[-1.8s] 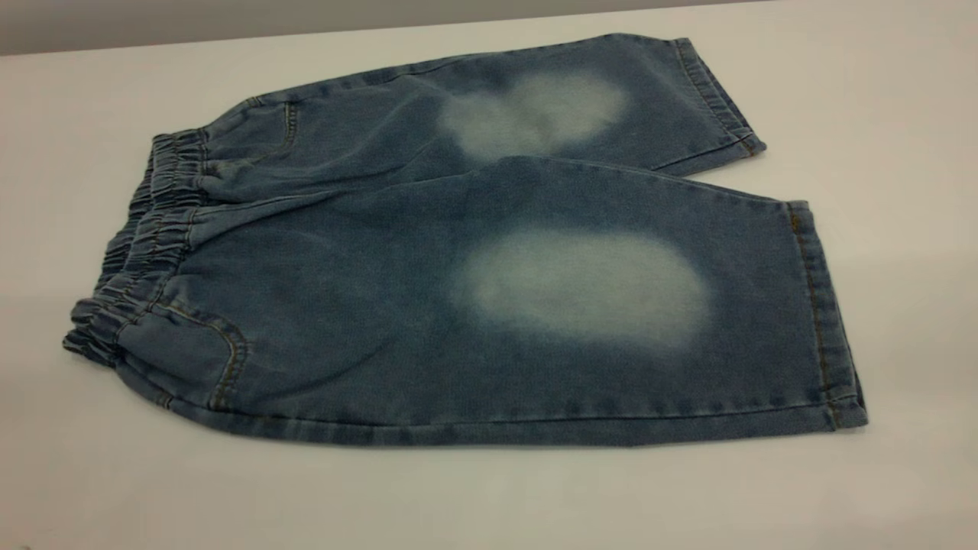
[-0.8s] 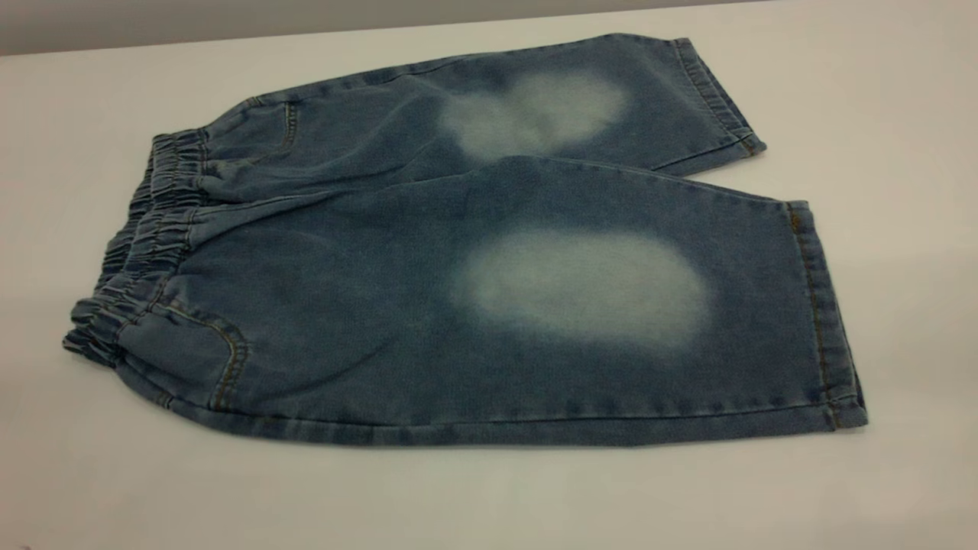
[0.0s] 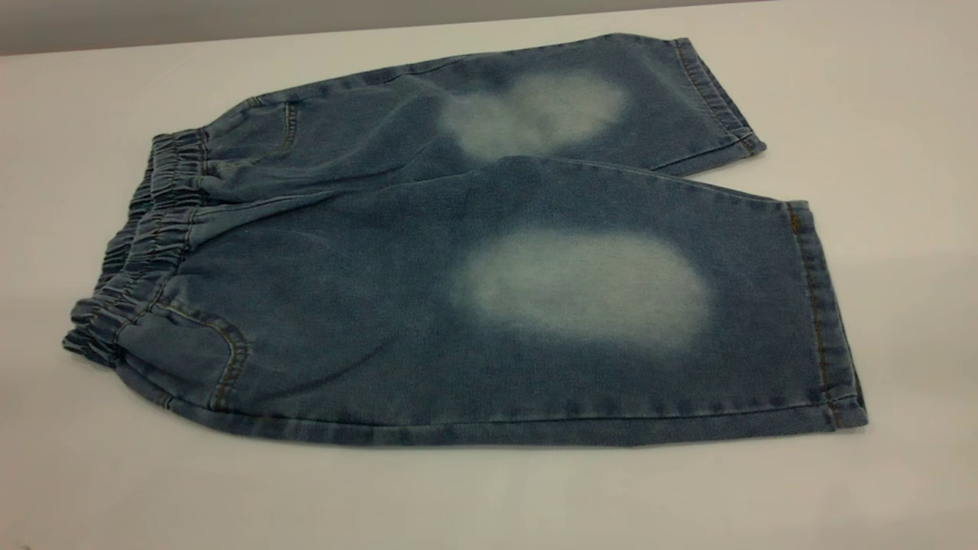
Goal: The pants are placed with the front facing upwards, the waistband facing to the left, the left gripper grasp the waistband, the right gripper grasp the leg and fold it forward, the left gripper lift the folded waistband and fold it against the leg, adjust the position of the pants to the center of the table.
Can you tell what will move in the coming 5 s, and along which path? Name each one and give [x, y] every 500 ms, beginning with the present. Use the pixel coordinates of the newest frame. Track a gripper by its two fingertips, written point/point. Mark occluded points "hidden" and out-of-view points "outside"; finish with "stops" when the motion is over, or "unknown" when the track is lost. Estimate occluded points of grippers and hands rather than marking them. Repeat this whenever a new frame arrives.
left gripper: outside outside outside outside outside outside outside [104, 293]/[46, 359] [133, 287]/[87, 360] [128, 315]/[103, 351] [134, 305]/[114, 331]

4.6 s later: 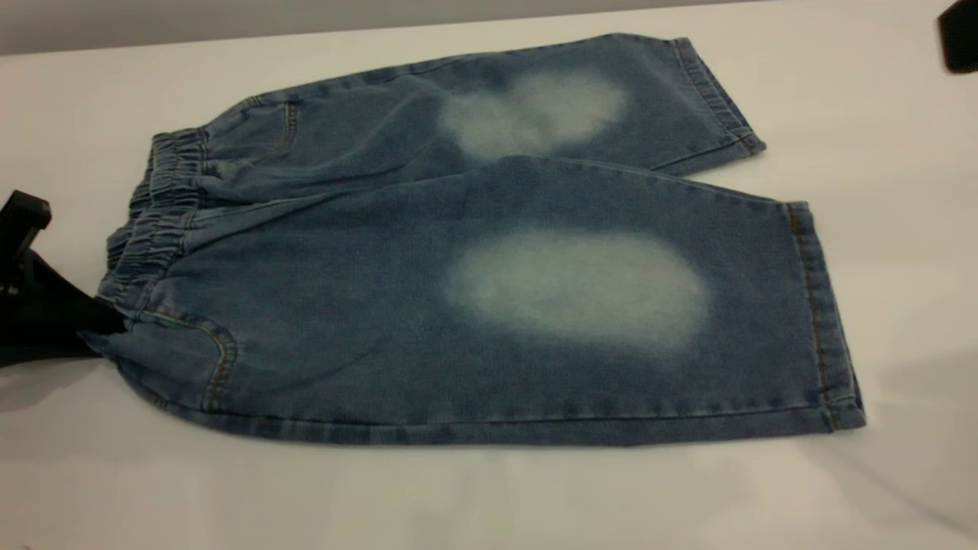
blue denim pants: [477, 257] [479, 255] [481, 254] [483, 252] [483, 252] [483, 252] [482, 251] [479, 249] [471, 246] [464, 244] [456, 262]
left gripper: [124, 322]/[104, 348] [136, 301]/[117, 326] [148, 280]/[130, 304] [136, 254]/[119, 280] [136, 254]/[119, 280] [136, 254]/[119, 280] [136, 255]/[119, 280] [136, 257]/[119, 281] [138, 254]/[120, 280] [125, 244]/[107, 269] [79, 258]/[61, 283]
right gripper: outside outside [805, 385]/[895, 442] [790, 402]/[872, 448] [787, 400]/[869, 446] [784, 398]/[866, 444] [763, 390]/[841, 437] [753, 369]/[821, 407] [756, 352]/[805, 377] [755, 324]/[783, 344] [804, 279]/[829, 298]

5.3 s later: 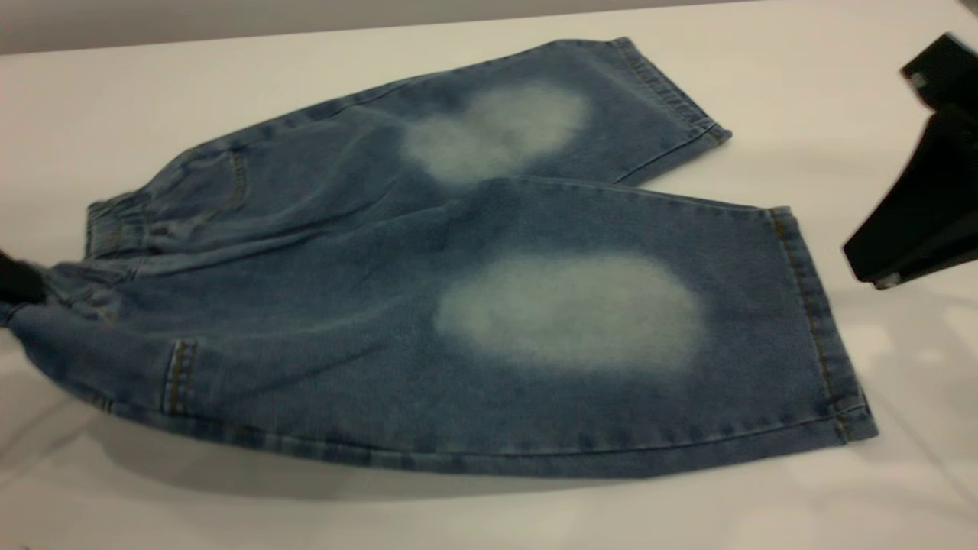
blue denim pants: [449, 284] [436, 296] [436, 296] [436, 296] [434, 296] [430, 295] [427, 296] [435, 301] [456, 298] [438, 249] [420, 200]
left gripper: [44, 287]/[26, 312] [33, 293]/[14, 318] [32, 292]/[14, 317] [34, 290]/[15, 315] [36, 287]/[18, 312] [38, 284]/[20, 309] [36, 287]/[18, 312] [30, 304]/[12, 328] [28, 313]/[11, 336] [47, 210]/[32, 241] [67, 107]/[53, 145]
right gripper: [851, 260]/[880, 281] [888, 269]/[920, 287] [832, 370]/[903, 396] [806, 407]/[885, 438] [784, 407]/[858, 441] [760, 386]/[818, 417] [764, 385]/[797, 403] [809, 368]/[839, 385] [932, 348]/[957, 367] outside outside

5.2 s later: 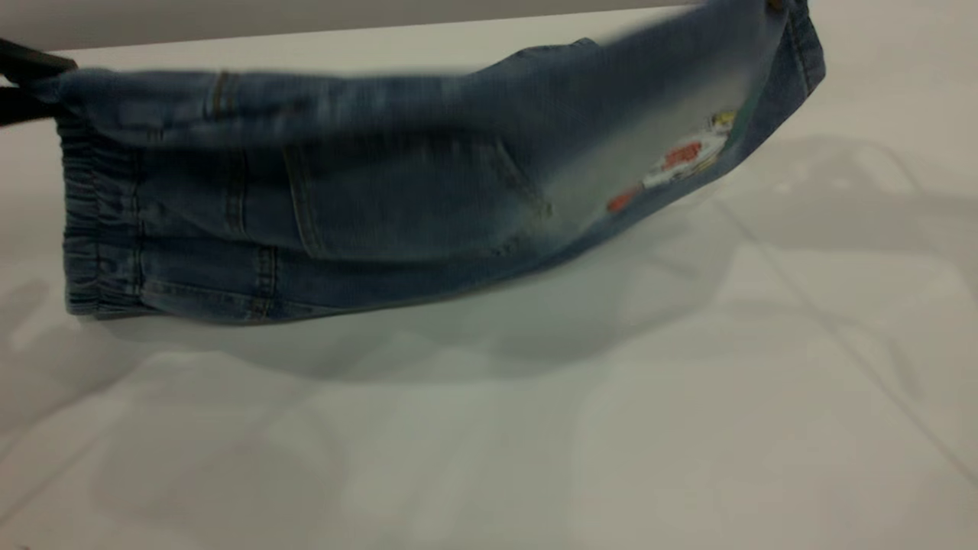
blue denim pants: [413, 180] [366, 146] [329, 137] [322, 145] [321, 152] [363, 162] [375, 172] stops
left gripper: [75, 66]/[61, 107] [43, 67]/[29, 104] [21, 57]/[9, 92] outside outside outside outside outside outside outside [16, 244]/[0, 320]

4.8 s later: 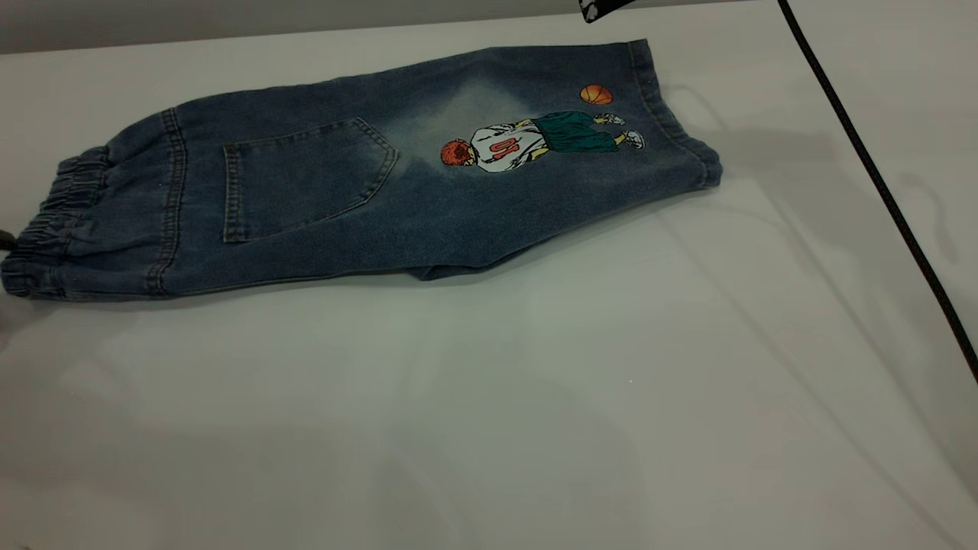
blue denim pants: [374, 174] [374, 174] [374, 174] [374, 174] [373, 174] [365, 175] [350, 174] [334, 172] [313, 178] [290, 190] [287, 193]
left gripper: [15, 241]/[0, 318] [16, 242]/[0, 321] [25, 236]/[4, 320] [51, 226]/[24, 307] [71, 219]/[47, 285] [61, 246]/[40, 275] outside outside outside outside outside
right gripper: [512, 0]/[587, 14] [512, 0]/[587, 14] [511, 0]/[586, 13] [509, 0]/[584, 12] [490, 3]/[564, 20] [385, 34]/[460, 71] [300, 107]/[385, 130] [215, 179]/[310, 190] [189, 222]/[283, 224] [199, 246]/[289, 242] [238, 232]/[321, 240]

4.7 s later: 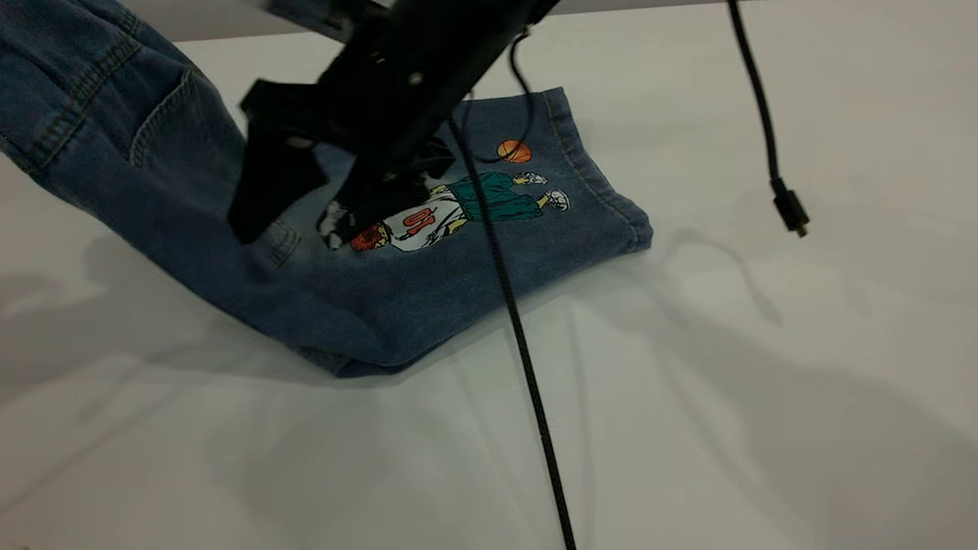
blue denim pants: [287, 191] [287, 194] [293, 188] [283, 228] [283, 232] [312, 251] [337, 261] [346, 276] [352, 285] stops
left gripper: outside outside outside outside outside outside [273, 35]/[248, 61] [344, 77]/[295, 116] [387, 102]/[324, 150] outside outside
right gripper: [240, 234]/[329, 238] [237, 231]/[317, 241] [272, 232]/[345, 235] [193, 303]/[259, 303] [260, 204]/[336, 204] outside outside outside outside outside [267, 237]/[336, 182]

